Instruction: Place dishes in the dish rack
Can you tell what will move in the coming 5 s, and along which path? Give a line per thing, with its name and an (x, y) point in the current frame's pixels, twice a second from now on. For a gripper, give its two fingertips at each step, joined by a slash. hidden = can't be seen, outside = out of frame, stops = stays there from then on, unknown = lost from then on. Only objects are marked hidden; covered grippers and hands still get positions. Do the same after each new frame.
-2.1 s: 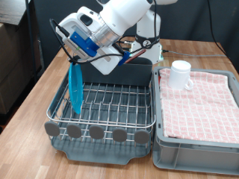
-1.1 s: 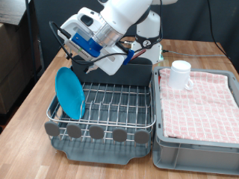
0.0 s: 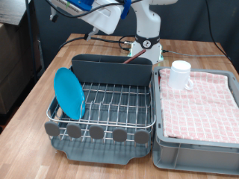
gripper: (54, 23)/(82, 39) (85, 30)/(114, 38) (118, 28)/(147, 33) (145, 25)/(173, 30) (163, 21)/(188, 26) (168, 27)/(193, 30) (187, 38)/(212, 37) (197, 41)/(220, 40) (195, 54)/(217, 52) (195, 76)/(215, 73) (192, 85)/(211, 81)

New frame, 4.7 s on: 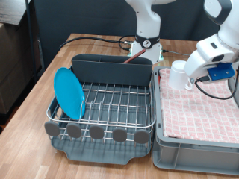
white mug: (180, 76) (180, 76) (180, 76) (180, 76) (180, 76) (178, 74) (177, 71) (178, 63) (176, 63) (172, 69) (167, 76)
gripper: (194, 81)/(213, 77) (190, 87)/(209, 82) (186, 89)/(203, 83) (181, 88)/(198, 82) (177, 86)/(191, 82) (179, 83)/(182, 82) (179, 79)/(181, 78) (183, 70)/(185, 70) (179, 63)/(182, 63) (177, 69)/(179, 70) (171, 79)/(173, 80)

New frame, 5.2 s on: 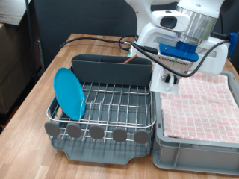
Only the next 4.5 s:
white mug: (165, 78) (158, 86) (156, 98) (155, 108) (153, 117) (146, 125) (141, 131) (142, 138) (141, 144) (141, 146)
gripper: (167, 83)/(169, 83) (158, 91)/(161, 91) (156, 104)/(159, 105) (157, 115)/(160, 116) (154, 124)/(157, 125) (147, 131)/(150, 131) (140, 136)/(143, 136) (140, 139)/(152, 139) (133, 136)/(163, 137) (134, 130)/(166, 131)

